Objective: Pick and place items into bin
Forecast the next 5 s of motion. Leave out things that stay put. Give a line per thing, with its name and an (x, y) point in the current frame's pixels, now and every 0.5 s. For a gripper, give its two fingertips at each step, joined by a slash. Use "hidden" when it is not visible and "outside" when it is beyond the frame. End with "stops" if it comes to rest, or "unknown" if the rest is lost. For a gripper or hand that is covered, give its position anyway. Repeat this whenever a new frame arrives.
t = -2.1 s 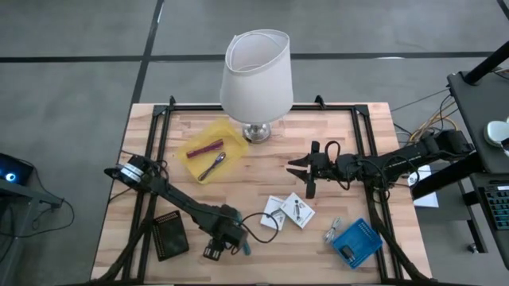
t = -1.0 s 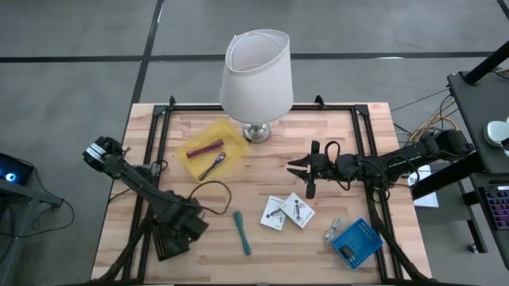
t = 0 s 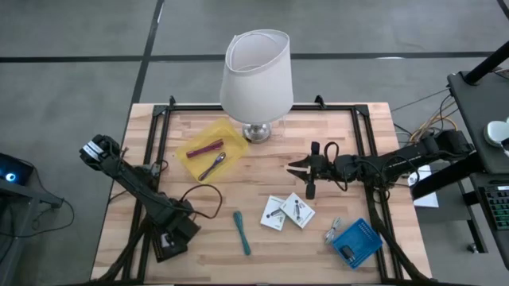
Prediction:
teal plastic utensil: (242, 233) (242, 233) (242, 233) (238, 227) (229, 213) (220, 199) hidden hidden hidden hidden hidden
robot's left gripper: (162, 219)/(170, 234) (191, 223)/(197, 237) (239, 222)/(238, 238) (244, 224)/(238, 239) (241, 228)/(239, 233) (214, 200)/(214, 200) (206, 158)/(207, 159) (200, 144)/(206, 150) (229, 141)/(236, 149) (237, 133)/(242, 141) (235, 135)/(240, 144)
robot's right gripper: (286, 169)/(287, 165) (286, 169)/(287, 165) (286, 169)/(287, 166) (287, 170)/(287, 166) (287, 170)/(287, 167) (287, 170)/(287, 167) (287, 170)/(287, 167) (287, 171)/(288, 167) (287, 171)/(288, 167) (300, 203)/(297, 197) (334, 216)/(328, 208)

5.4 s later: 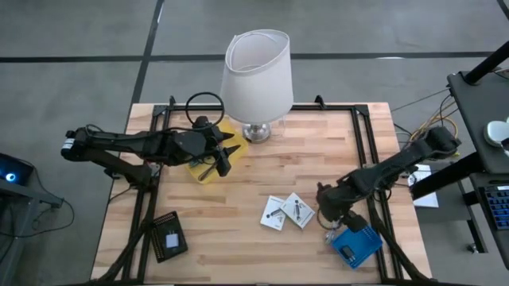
clear plastic spoon: (332, 230) (332, 230) (331, 231) (324, 223) (305, 193) (285, 163) (279, 150) (275, 148) (237, 146) (226, 146) (225, 146)
robot's left gripper: (234, 135)/(239, 144) (234, 135)/(239, 144) (234, 135)/(239, 144) (234, 135)/(239, 145) (244, 139)/(249, 148) (264, 146)/(266, 156) (278, 144)/(281, 154) (277, 141)/(277, 142) (242, 146)/(243, 147) (207, 128)/(208, 129) (206, 128)/(211, 135)
robot's right gripper: (338, 223)/(331, 216) (342, 226)/(336, 219) (337, 221)/(337, 220) (326, 224)/(325, 223) (276, 177)/(276, 177) (274, 157)/(274, 157) (274, 156)/(274, 156) (274, 156)/(274, 156) (277, 173)/(277, 169) stops

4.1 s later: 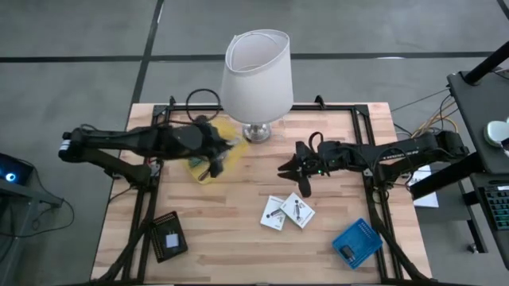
white product box: (274, 213) (274, 213) (274, 213) (274, 213) (274, 213) (273, 214) (269, 217) (269, 217) (268, 217) (267, 218) (264, 218)
robot's left gripper: (233, 143)/(233, 144) (205, 127)/(207, 130) (208, 130)/(213, 137) (205, 123)/(211, 129) (200, 120)/(206, 127) (202, 123)/(208, 131) stops
robot's right gripper: (277, 174)/(277, 170) (277, 172)/(277, 168) (277, 171)/(277, 168) (288, 196)/(288, 187) (299, 198)/(303, 191) (301, 205)/(305, 199) (300, 210)/(304, 204) (300, 213)/(305, 207) (300, 212)/(304, 208) (302, 211)/(303, 209) (303, 217)/(308, 212)

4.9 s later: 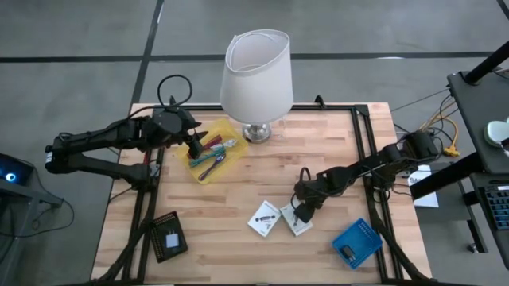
black charger block: (348, 253) hidden hidden hidden hidden hidden hidden hidden (317, 187) (306, 184) (292, 174)
robot's left gripper: (202, 124)/(207, 131) (202, 124)/(207, 132) (202, 125)/(207, 132) (202, 125)/(208, 132) (202, 125)/(208, 132) (203, 125)/(208, 132) (203, 125)/(208, 132) (203, 126)/(208, 133) (224, 137)/(225, 146) (244, 152)/(239, 160) (260, 165)/(255, 173)
robot's right gripper: (302, 214)/(306, 210) (310, 219)/(316, 213) (341, 237)/(348, 231) (345, 251)/(353, 244) (344, 253)/(352, 246) (343, 256)/(350, 248) (347, 254)/(352, 250) (341, 250)/(345, 246) (317, 195)/(320, 190) (302, 189)/(304, 182) (288, 180)/(289, 173)

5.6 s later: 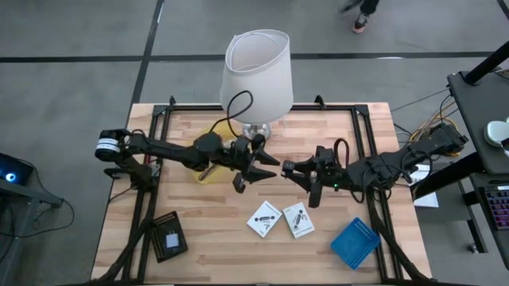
black charger block: (288, 168) (291, 172) (296, 171) (298, 164) (296, 156) (291, 157) (289, 154) (288, 154) (287, 153) stops
robot's left gripper: (279, 165)/(276, 174) (280, 170)/(278, 174) (278, 163)/(281, 165) (283, 155)/(287, 157) (284, 152)/(288, 154) (284, 152)/(288, 155) (285, 154)/(289, 157) (285, 155)/(289, 159) (285, 153)/(291, 162) (280, 148)/(288, 154) (280, 147)/(287, 152)
robot's right gripper: (285, 172)/(287, 166) (289, 177)/(290, 170) (296, 177)/(298, 170) (297, 166)/(299, 158) (295, 159)/(297, 152) (289, 159)/(290, 152) (287, 156)/(288, 149) (286, 156)/(288, 149) stops

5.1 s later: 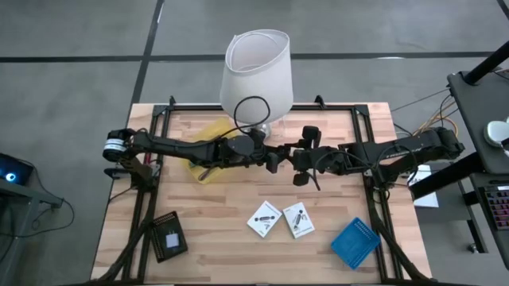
black charger block: (283, 152) (283, 153) (282, 155) (277, 159) (272, 164) (228, 181) (186, 210) (176, 224) stops
robot's left gripper: (279, 147)/(287, 151) (282, 145)/(289, 149) (281, 148)/(288, 152) (281, 150)/(285, 152) (277, 151)/(281, 154) (233, 184)/(236, 188) (171, 210)/(175, 217) (165, 219)/(168, 226) (163, 216)/(168, 228) (189, 191)/(196, 202) (200, 159)/(210, 168)
robot's right gripper: (283, 155)/(284, 148) (282, 157)/(284, 150) (282, 158)/(283, 151) (282, 157)/(283, 150) (283, 160)/(286, 143) (287, 162)/(292, 143) (288, 162)/(293, 144) (288, 163)/(293, 144) (289, 163)/(293, 145) (285, 170)/(292, 155) (303, 208)/(314, 199)

